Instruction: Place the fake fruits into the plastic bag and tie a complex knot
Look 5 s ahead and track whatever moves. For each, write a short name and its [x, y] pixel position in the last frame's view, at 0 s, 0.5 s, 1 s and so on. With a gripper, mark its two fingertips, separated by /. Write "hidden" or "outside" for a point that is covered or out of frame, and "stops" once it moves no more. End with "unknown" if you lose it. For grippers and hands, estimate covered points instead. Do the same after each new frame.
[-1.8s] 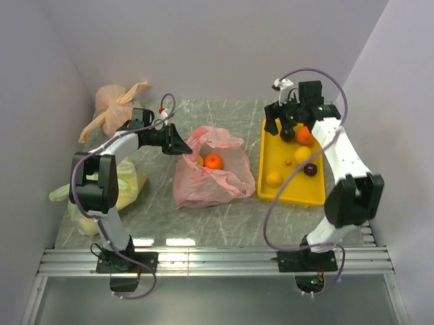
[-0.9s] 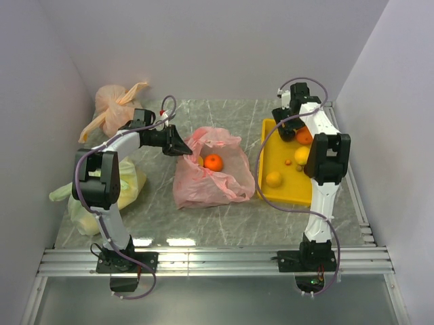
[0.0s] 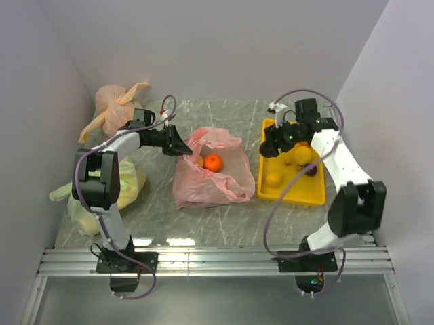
pink plastic bag: [213, 169] [212, 169] [212, 169] [212, 169] [212, 170] [212, 170] [212, 170] [212, 170] [209, 166] [204, 160] [202, 157]
dark purple round fruit: [268, 149] [229, 168] [226, 170] [224, 171] [224, 171] [224, 171] [224, 171] [224, 171] [224, 171] hidden hidden
fake orange: [213, 162] [213, 163] [212, 162] [212, 161] [212, 161] [212, 161] [212, 160] [212, 160] [215, 160] [219, 170] [227, 180]
yellow fake fruit: [197, 162] [197, 162] [197, 162] [197, 162] [197, 162] hidden hidden hidden hidden hidden [212, 163]
robot's left gripper: [192, 154]/[192, 153] [191, 157]/[192, 156] [191, 157]/[192, 156] [191, 156]/[192, 155] [186, 155]/[190, 152] [194, 152]/[197, 176] [226, 186]/[217, 204] [236, 193]/[228, 205] [212, 165]/[212, 165] [148, 135]/[148, 135] [134, 124]/[134, 124]
robot's right gripper: [263, 154]/[273, 148] [226, 174]/[234, 166] [229, 167]/[238, 154] [233, 156]/[242, 138] [222, 147]/[222, 147] [225, 146]/[225, 146] [227, 146]/[227, 146] [226, 147]/[226, 147] [241, 136]/[241, 136] [259, 125]/[259, 125] [265, 122]/[265, 122]

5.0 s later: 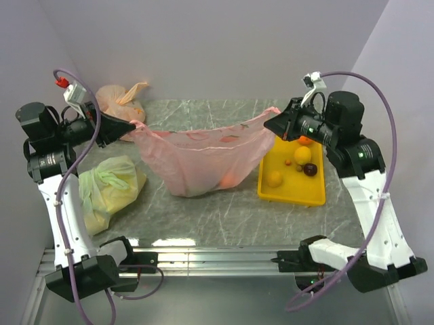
pink plastic bag: [202, 157] [200, 162] [203, 162] [203, 162] [204, 161] [204, 161] [205, 161] [205, 161] [204, 161] [206, 171] [205, 172]
fake orange: [228, 180] [226, 190] [226, 191] [227, 191] [227, 190] [227, 190] [227, 189] [226, 189] [226, 189] [226, 191] [226, 194]
yellow fake fruit: [212, 163] [215, 172] hidden hidden hidden hidden hidden hidden hidden hidden hidden
robot's left gripper: [134, 125]/[134, 125] [133, 124]/[135, 125] [159, 96]/[172, 115] [200, 116]/[210, 127] [208, 139]/[216, 146] [207, 139]/[217, 147] [209, 137]/[217, 143] [206, 142]/[218, 153] [204, 132]/[216, 147] [206, 172]/[208, 175] [208, 166]/[208, 166]
robot's right gripper: [265, 122]/[265, 122] [249, 127]/[249, 127] [248, 122]/[248, 122] [251, 120]/[251, 120] [248, 116]/[248, 116] [246, 112]/[246, 112] [243, 113]/[243, 113] [244, 111]/[244, 111] [245, 111]/[245, 111] [236, 123]/[244, 121] [250, 154]/[260, 139]

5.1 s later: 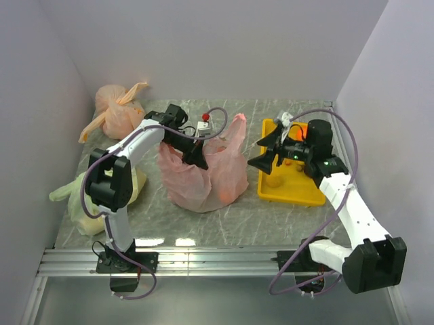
pink plastic bag: [204, 172] [205, 176] [205, 173] [208, 176] [208, 179] [207, 180] [208, 181] stops
robot's left gripper: [208, 168]/[208, 168] [210, 171]/[210, 173] [202, 152]/[206, 163] [210, 150]/[216, 166] [216, 168]/[216, 168] [217, 168]/[217, 168] [218, 170]/[218, 170] [207, 156]/[210, 166] [164, 144]/[174, 161] [183, 158]/[191, 180] [188, 162]/[188, 162]
robot's right gripper: [247, 161]/[256, 144] [223, 165]/[226, 153] [235, 154]/[235, 154] [236, 159]/[236, 159] [232, 160]/[239, 163] [227, 163]/[236, 161] [214, 158]/[223, 159] [222, 165]/[222, 165] [225, 166]/[225, 166] [224, 167]/[224, 167] [227, 165]/[227, 165]

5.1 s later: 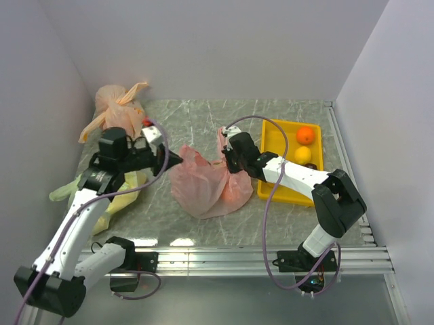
robot's left gripper: [182, 159]/[182, 159] [172, 151]/[181, 165] [184, 145]/[193, 163] [193, 153]/[193, 153] [192, 151]/[192, 151] [192, 151]/[192, 151] [194, 144]/[194, 144] [177, 133]/[187, 136] [159, 150]/[173, 157] [184, 167]/[191, 174] [189, 163]/[192, 164]
robot's right gripper: [228, 165]/[228, 165] [229, 167]/[229, 167] [227, 169]/[227, 169] [226, 172]/[231, 168] [222, 155]/[234, 137] [186, 172]/[195, 155] [181, 177]/[185, 170] [185, 182]/[185, 182] stops

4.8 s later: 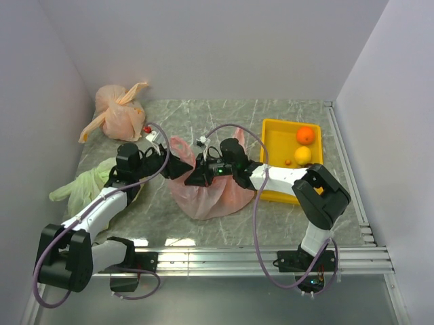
pink plastic bag: [211, 182] [210, 184] [210, 186] [210, 186] [210, 186] [210, 188] stops
robot's left gripper: [186, 162]/[192, 166] [190, 168]/[190, 168] [188, 171]/[188, 171] [191, 167]/[191, 167] [202, 174]/[202, 174] [207, 169]/[207, 169] [211, 167]/[211, 168] [204, 163]/[205, 167] [213, 164]/[213, 164] [213, 161]/[213, 162] [193, 123]/[197, 128]
robot's right gripper: [184, 183]/[184, 183] [186, 183]/[192, 176] [227, 151]/[237, 141] [231, 164]/[241, 161] [220, 162]/[220, 162] [215, 175]/[216, 172] [211, 175]/[211, 173] [212, 175]/[212, 175] [213, 180]/[212, 174] [211, 174]/[211, 174] [214, 177]/[214, 177]

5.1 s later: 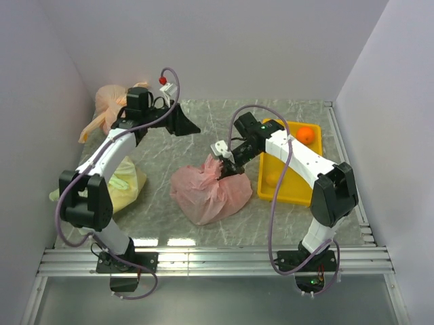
pink plastic bag: [210, 192] [211, 192] [211, 192] [211, 191] [212, 189] [212, 187] [213, 185] [216, 179] [219, 173] [220, 170] [220, 169]
robot's left gripper: [196, 127]/[201, 130] [214, 133]/[217, 135] [220, 142]/[222, 144] [220, 143]/[220, 143] [196, 142]/[196, 142] [207, 177]/[207, 177] [218, 181]/[218, 181] [212, 173]/[212, 173] [218, 168]/[218, 168] [216, 159]/[216, 159] [219, 162]/[219, 162]
robot's right gripper: [215, 180]/[215, 180] [218, 185]/[218, 185] [218, 184]/[218, 184] [219, 184]/[219, 184] [219, 176]/[219, 176] [211, 166]/[211, 166] [214, 162]/[214, 162] [217, 162]/[217, 162] [215, 156]/[215, 156] [221, 155]/[231, 156] [238, 141]/[241, 142]

